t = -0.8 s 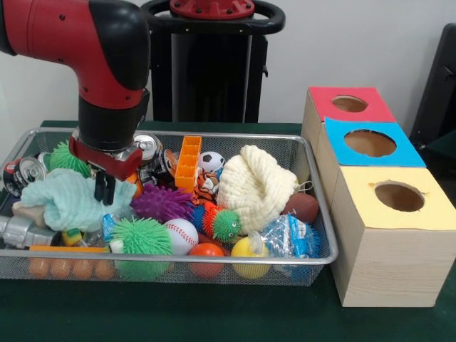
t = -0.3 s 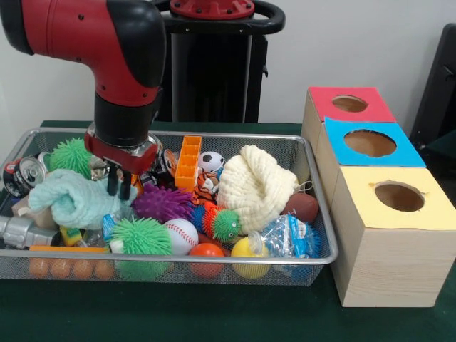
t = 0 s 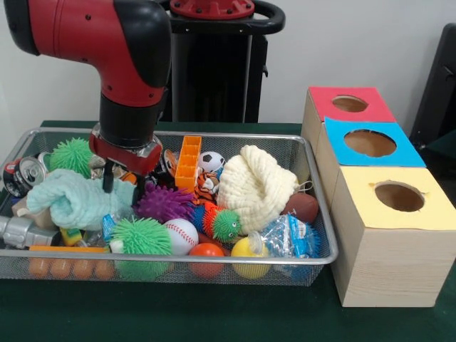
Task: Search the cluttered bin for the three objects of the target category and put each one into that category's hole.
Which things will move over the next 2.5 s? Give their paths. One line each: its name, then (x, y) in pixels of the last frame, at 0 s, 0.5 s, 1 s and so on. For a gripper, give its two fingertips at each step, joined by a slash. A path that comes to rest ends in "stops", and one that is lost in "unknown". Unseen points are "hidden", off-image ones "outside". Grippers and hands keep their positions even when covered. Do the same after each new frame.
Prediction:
gripper: (129, 200)/(108, 191) (128, 200)/(106, 190) (119, 195)/(98, 185) (120, 197)/(99, 187) (117, 204)/(106, 199) (108, 200)/(108, 200)

